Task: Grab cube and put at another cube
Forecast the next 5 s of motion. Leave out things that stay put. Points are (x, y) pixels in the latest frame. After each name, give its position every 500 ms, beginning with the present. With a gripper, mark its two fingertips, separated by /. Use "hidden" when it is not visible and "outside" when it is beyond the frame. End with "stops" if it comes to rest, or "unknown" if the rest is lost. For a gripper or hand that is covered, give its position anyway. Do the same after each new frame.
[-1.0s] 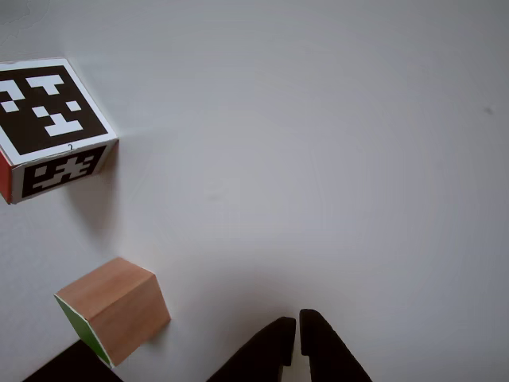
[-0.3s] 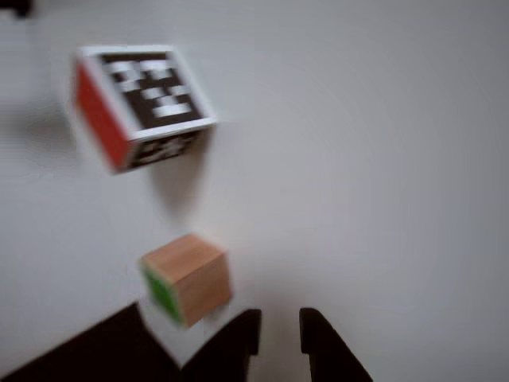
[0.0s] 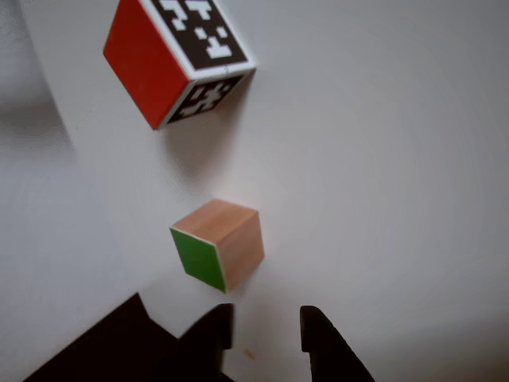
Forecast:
wooden cube with green top: (219, 244) (222, 233) (208, 252) (185, 293) (181, 333) (219, 326) (219, 326) (219, 326) (216, 322) (209, 313) (213, 274)
black robot gripper: (228, 305)/(307, 306) (92, 324)/(307, 306) (37, 331)/(307, 306) (47, 335)/(307, 305) (78, 339)/(307, 305) (119, 326)/(309, 306) (119, 326)/(309, 306) (119, 326)/(309, 306) (115, 324)/(308, 306) (105, 318)/(308, 305) (108, 312)/(308, 304)

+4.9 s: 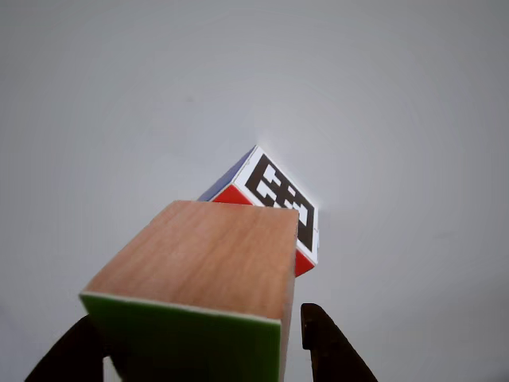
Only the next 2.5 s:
wooden cube with green top: (203, 305) (254, 150) (139, 109) (2, 139) (0, 159) (0, 168)
black robot gripper: (97, 314)/(308, 304) (153, 306)/(307, 305) (233, 311)/(307, 308) (291, 319)/(306, 310) stops

